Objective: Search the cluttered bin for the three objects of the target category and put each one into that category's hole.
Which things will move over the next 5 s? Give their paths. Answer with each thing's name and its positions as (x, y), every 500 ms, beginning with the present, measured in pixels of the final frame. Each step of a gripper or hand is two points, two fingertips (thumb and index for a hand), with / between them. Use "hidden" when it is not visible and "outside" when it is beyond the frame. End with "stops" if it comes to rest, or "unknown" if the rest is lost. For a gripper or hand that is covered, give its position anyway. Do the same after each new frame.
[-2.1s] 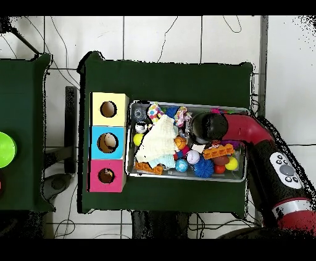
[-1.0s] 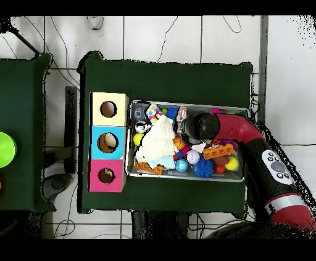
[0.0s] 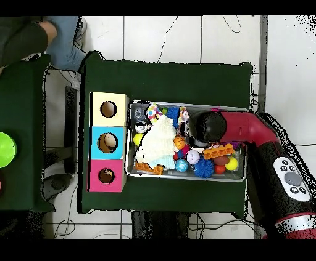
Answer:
human hand: outside outside outside outside outside outside (0, 106)/(1, 112) (0, 190)/(1, 198) outside (0, 105)/(1, 112) (0, 101)/(0, 107)
gripper: (187, 130)/(197, 130) (191, 135)/(201, 135) (194, 139)/(203, 138) (197, 137)/(206, 137) (204, 138)/(213, 139) (205, 138)/(214, 139) (205, 139)/(214, 139) (207, 139)/(216, 140) (213, 142)/(222, 144) (216, 144)/(225, 146) (216, 143)/(219, 144)

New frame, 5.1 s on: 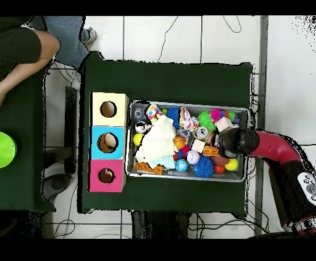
red toy lobster: (217, 139) (217, 139) (222, 138) hidden hidden hidden hidden hidden hidden (103, 168) (105, 172)
human hand: (0, 99)/(0, 105) (0, 100)/(0, 107) (0, 95)/(0, 100) outside outside outside outside outside outside (0, 50)/(1, 61) outside
gripper: (218, 143)/(218, 143) (218, 143)/(218, 143) (223, 139)/(223, 139) (227, 131)/(227, 131) (205, 128)/(205, 128) (176, 135)/(176, 135) (157, 142)/(157, 142) (136, 150)/(136, 150) (115, 164)/(115, 164) (111, 169)/(111, 168) (113, 171)/(113, 171)

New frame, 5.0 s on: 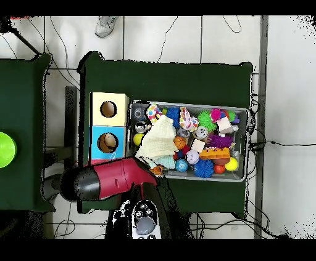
gripper: (113, 171)/(113, 171) (114, 178)/(114, 178) stops

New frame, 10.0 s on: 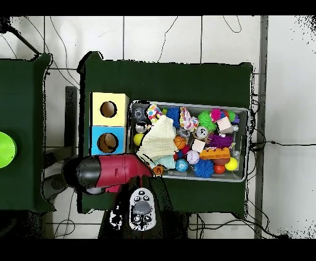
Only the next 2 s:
gripper: (108, 176)/(108, 176) (110, 177)/(110, 177) (128, 163)/(128, 163) (147, 147)/(147, 147) (158, 138)/(158, 138)

